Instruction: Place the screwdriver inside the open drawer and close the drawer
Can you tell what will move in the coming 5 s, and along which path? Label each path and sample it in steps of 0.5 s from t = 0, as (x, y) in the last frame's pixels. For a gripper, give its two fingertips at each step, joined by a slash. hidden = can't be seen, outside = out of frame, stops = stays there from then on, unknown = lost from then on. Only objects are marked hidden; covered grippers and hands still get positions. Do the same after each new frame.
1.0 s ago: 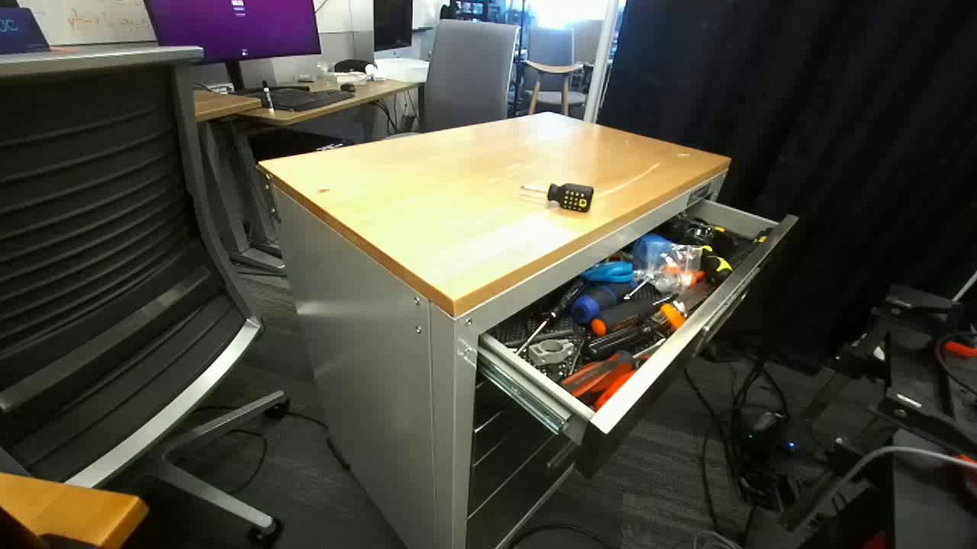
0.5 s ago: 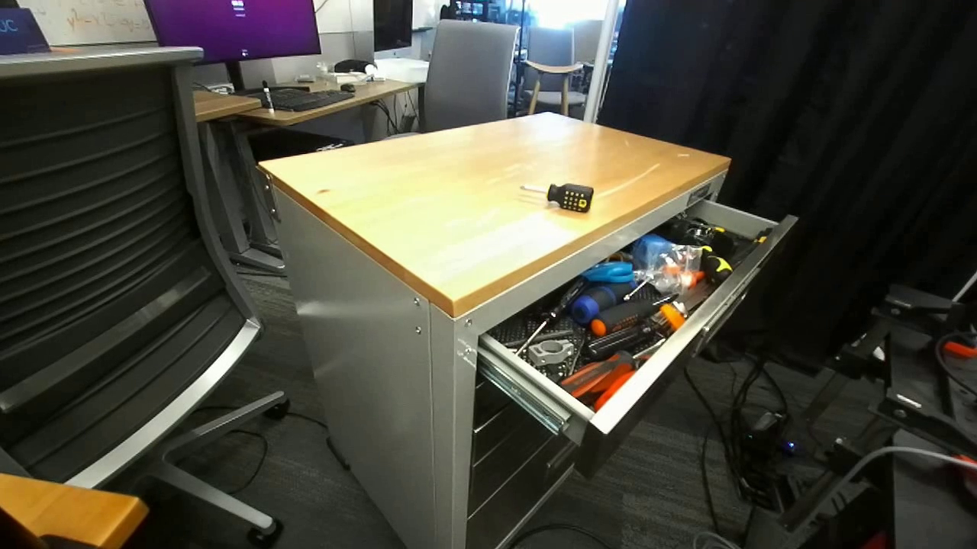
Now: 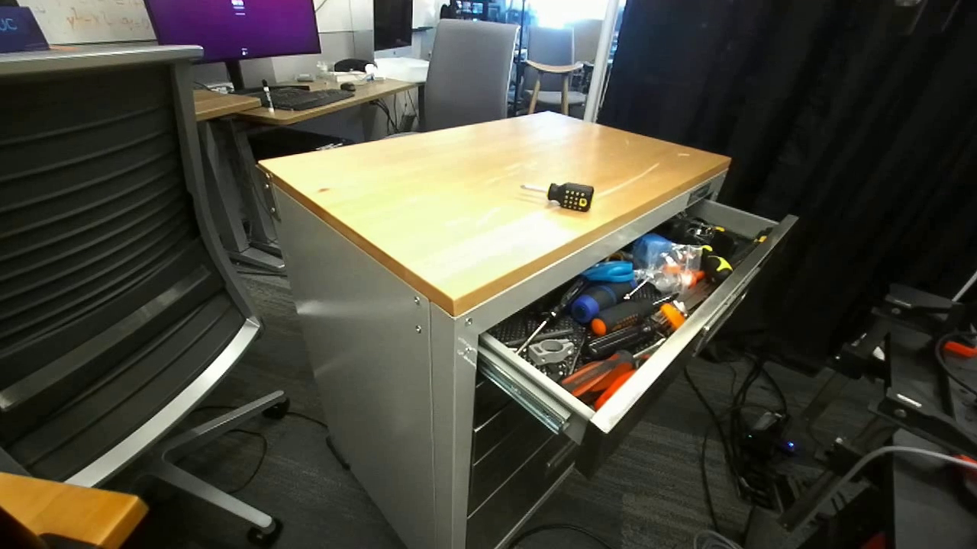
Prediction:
gripper: (922, 34)/(891, 38) (796, 72)/(762, 96) (696, 126)/(662, 147) (634, 157)/(596, 179) (616, 179)/(577, 198) (611, 195)/(585, 207) (631, 208)/(593, 223) (647, 202)/(601, 214) (655, 175)/(599, 178) (631, 168)/(570, 160) (605, 193)/(547, 182)

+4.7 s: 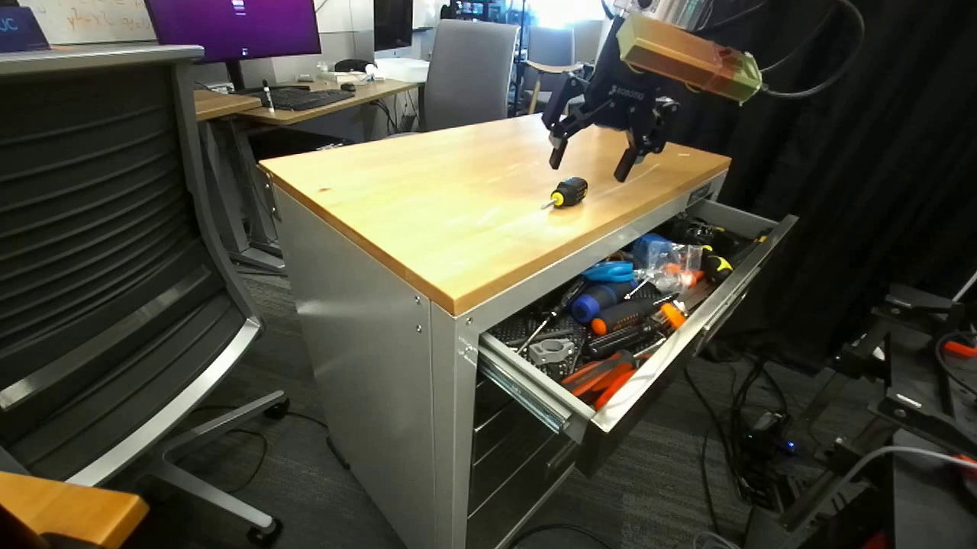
stubby black and yellow screwdriver: (566, 194) (566, 194) (589, 196) (618, 203) (653, 245) (689, 287) (692, 290) (692, 290) (683, 288) hidden hidden
metal tool drawer: (635, 316) (635, 316) (635, 316) (635, 316) (635, 316) (635, 316) (635, 316) (635, 316) (627, 312) (595, 297) (562, 280)
gripper: (616, 179)/(556, 169) (594, 199)/(545, 191) (586, 198)/(555, 194) (635, 199)/(603, 203) (724, 231)/(682, 247) (769, 232)/(717, 262) (850, 267)/(828, 299) (829, 299)/(827, 305) (762, 304)/(762, 304) (703, 295)/(702, 295) (650, 277)/(650, 278)

